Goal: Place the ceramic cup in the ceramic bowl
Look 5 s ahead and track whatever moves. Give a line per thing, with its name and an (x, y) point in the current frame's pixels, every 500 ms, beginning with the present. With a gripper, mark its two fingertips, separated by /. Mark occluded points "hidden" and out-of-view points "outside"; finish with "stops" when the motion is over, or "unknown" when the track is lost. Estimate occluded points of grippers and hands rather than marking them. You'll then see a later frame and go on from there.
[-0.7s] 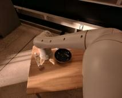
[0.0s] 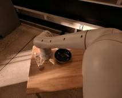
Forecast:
robot's right gripper: (43, 64)/(55, 63) (43, 64)/(55, 63) (43, 65)/(55, 63) (43, 65)/(55, 63) (42, 54)/(54, 51) (42, 51)/(53, 48) (45, 43)/(55, 40) (44, 41)/(53, 39) (43, 42)/(52, 39) (44, 42)/(53, 40) (42, 42)/(50, 40)

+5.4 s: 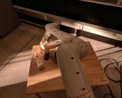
white ceramic cup: (44, 45) (44, 45) (44, 45) (44, 41) (49, 36) (51, 43) (55, 46) (59, 50) (63, 53) stops
robot's right gripper: (43, 43)/(51, 40) (44, 45)/(51, 43) (43, 45)/(46, 44) (48, 39)/(49, 38) (54, 35)/(54, 35) (55, 47)/(56, 47) (63, 52)/(63, 51) (65, 50)/(66, 50) (66, 52)/(67, 52) (66, 52)/(66, 52) (64, 52)/(67, 52)

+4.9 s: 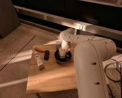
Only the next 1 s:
robot's right gripper: (65, 52)/(66, 52) (61, 53)/(69, 52) (60, 53)/(70, 52)

